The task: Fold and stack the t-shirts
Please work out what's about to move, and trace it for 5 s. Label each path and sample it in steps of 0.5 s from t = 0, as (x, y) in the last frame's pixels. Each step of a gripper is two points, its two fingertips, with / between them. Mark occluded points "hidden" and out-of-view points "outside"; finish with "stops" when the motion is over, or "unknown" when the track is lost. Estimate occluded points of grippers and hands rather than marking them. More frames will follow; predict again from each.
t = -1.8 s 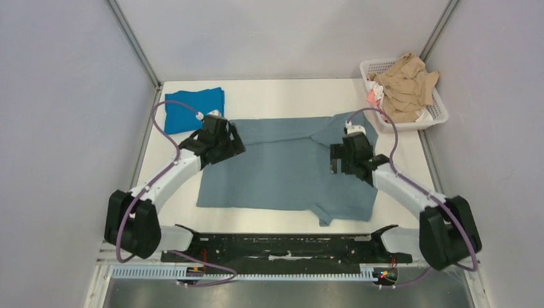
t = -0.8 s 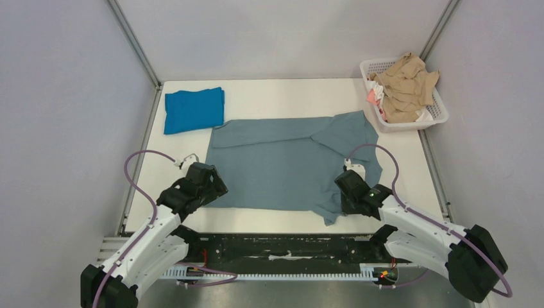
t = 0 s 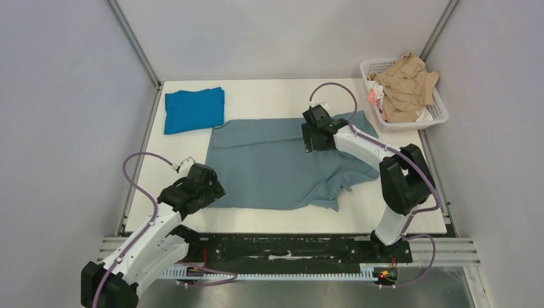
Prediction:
robot's left gripper: (202, 202)/(221, 191) (200, 211)/(214, 200) (213, 194)/(213, 194) (211, 188)/(211, 188) (210, 188)/(210, 188) (212, 190)/(212, 190) (212, 187)/(212, 187) (216, 176)/(216, 176) (217, 175)/(217, 175) (217, 176)/(217, 176) (214, 180)/(214, 180)
robot's right gripper: (312, 148)/(332, 144) (332, 180)/(356, 177) (325, 212)/(341, 206) (337, 224)/(340, 223) (337, 219)/(346, 216) (330, 226)/(341, 221) (332, 196)/(332, 195) (309, 146)/(321, 138) (324, 179)/(336, 171) (324, 175)/(325, 175) (330, 207)/(330, 207)

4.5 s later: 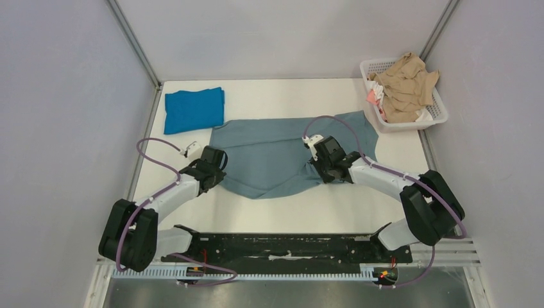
grey-blue t-shirt: (292, 153) (296, 158) (296, 167) (296, 165) (297, 156) (294, 152) (292, 149) (292, 147) (290, 147) (288, 141) (281, 146)
robot's left gripper: (217, 176)/(217, 176) (214, 180)/(214, 180) (211, 198)/(211, 198) (212, 193)/(212, 193) (213, 176)/(213, 176) (212, 166)/(212, 166) (212, 156)/(212, 156) (206, 154)/(219, 141) (218, 138)/(234, 127) (239, 153)/(255, 145) (282, 190)/(298, 187)
robot's right gripper: (324, 175)/(325, 175) (330, 208)/(330, 208) (352, 240)/(352, 240) (354, 211)/(355, 211) (356, 167)/(356, 167) (347, 144)/(347, 144) (337, 125)/(338, 125) (315, 110)/(326, 91) (332, 138)/(357, 136) (328, 147)/(351, 151) (294, 94)/(313, 95)

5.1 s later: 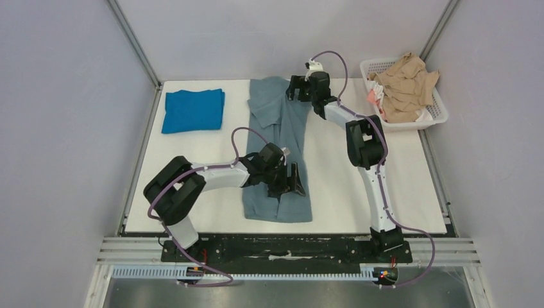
grey-blue t-shirt: (278, 149) (278, 150) (279, 151) (278, 151) (278, 151) (278, 153) (278, 153) (277, 158) (276, 160) (275, 144) (276, 137)
robot's left gripper: (288, 197)/(304, 194) (272, 190)/(291, 188) (234, 212)/(250, 209) (247, 215)/(249, 214) (248, 217)/(248, 217) (248, 220)/(248, 220) (250, 221)/(250, 221) (248, 228)/(248, 228) (254, 227)/(254, 227) (255, 180)/(255, 180) (249, 150)/(249, 150)
robot's right gripper: (288, 91)/(307, 90) (295, 63)/(317, 59) (309, 151)/(331, 149) (306, 186)/(326, 181) (302, 215)/(316, 209) (297, 226)/(306, 222) (299, 233)/(308, 228) (308, 231)/(309, 231) (307, 222)/(308, 222) (306, 171)/(307, 171) (303, 143)/(304, 143)

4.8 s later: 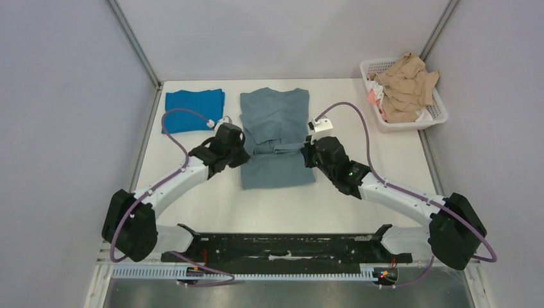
grey-blue t-shirt: (275, 138) (276, 136) (276, 134) (275, 134) (275, 134) (275, 134) (275, 134) (275, 134) (275, 137) (275, 160) (273, 161)
robot's left gripper: (248, 157)/(248, 157) (249, 144)/(249, 144) (250, 142)/(250, 142) (233, 123)/(247, 113) (226, 174)/(241, 164) (236, 176)/(243, 171) (245, 172)/(245, 172) (244, 173)/(244, 173) (243, 174)/(243, 174) (241, 207)/(241, 207) (242, 203)/(242, 203)
robot's right gripper: (303, 148)/(303, 148) (304, 137)/(304, 137) (301, 135)/(302, 135) (292, 116)/(313, 114) (301, 167)/(319, 165) (300, 172)/(317, 172) (300, 171)/(316, 171) (303, 176)/(311, 176) (309, 177)/(310, 177) (310, 213)/(311, 212) (306, 205)/(306, 204)

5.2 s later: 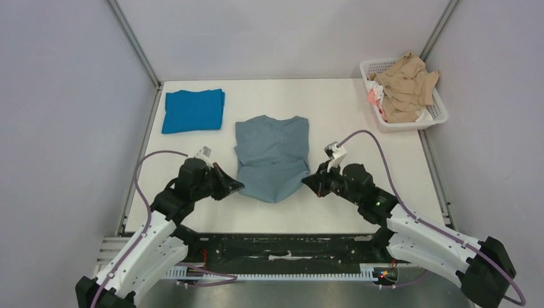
grey-blue t-shirt: (272, 157) (273, 142) (273, 139) (272, 135) (272, 133) (272, 133) (272, 133) (272, 133) (272, 139) (272, 152) (271, 157)
robot's left gripper: (242, 185)/(242, 185) (240, 142)/(240, 142) (240, 122)/(240, 122) (242, 117)/(242, 117) (239, 111)/(251, 100) (254, 112)/(268, 103) (252, 115)/(263, 105) (249, 118)/(262, 108) (256, 146)/(268, 136) (255, 170)/(270, 163) (224, 177)/(241, 166)
robot's right gripper: (303, 179)/(304, 178) (308, 132)/(309, 132) (304, 114)/(304, 114) (303, 112)/(303, 112) (295, 100)/(313, 100) (279, 109)/(294, 107) (282, 108)/(296, 109) (283, 112)/(298, 110) (281, 150)/(292, 150) (292, 176)/(304, 174) (309, 161)/(328, 160)

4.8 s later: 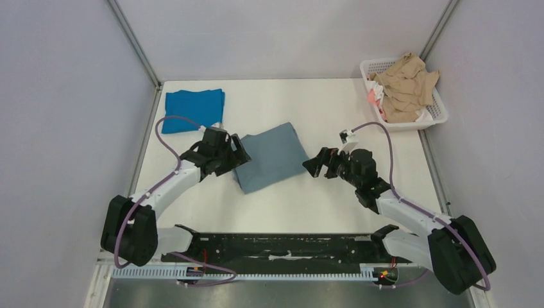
grey-blue t-shirt: (271, 158) (272, 156) (269, 144) (248, 124) (228, 105) (219, 99) (210, 96) (201, 99) (194, 104) stops
robot's left gripper: (232, 168)/(249, 159) (238, 166)/(245, 161) (241, 140)/(241, 140) (220, 102)/(220, 102) (206, 83)/(206, 83) (200, 77)/(200, 77) (190, 73)/(190, 73) (171, 83)/(171, 83) (156, 101)/(173, 99) (183, 115)/(201, 106) (208, 167)/(227, 162)
robot's right gripper: (304, 163)/(321, 160) (313, 164)/(333, 163) (321, 165)/(343, 164) (328, 167)/(351, 166) (329, 167)/(353, 166) (330, 168)/(353, 167) (330, 169)/(353, 167) (329, 170)/(352, 168) (330, 168)/(353, 167) (335, 168)/(359, 169) (341, 176)/(365, 179)

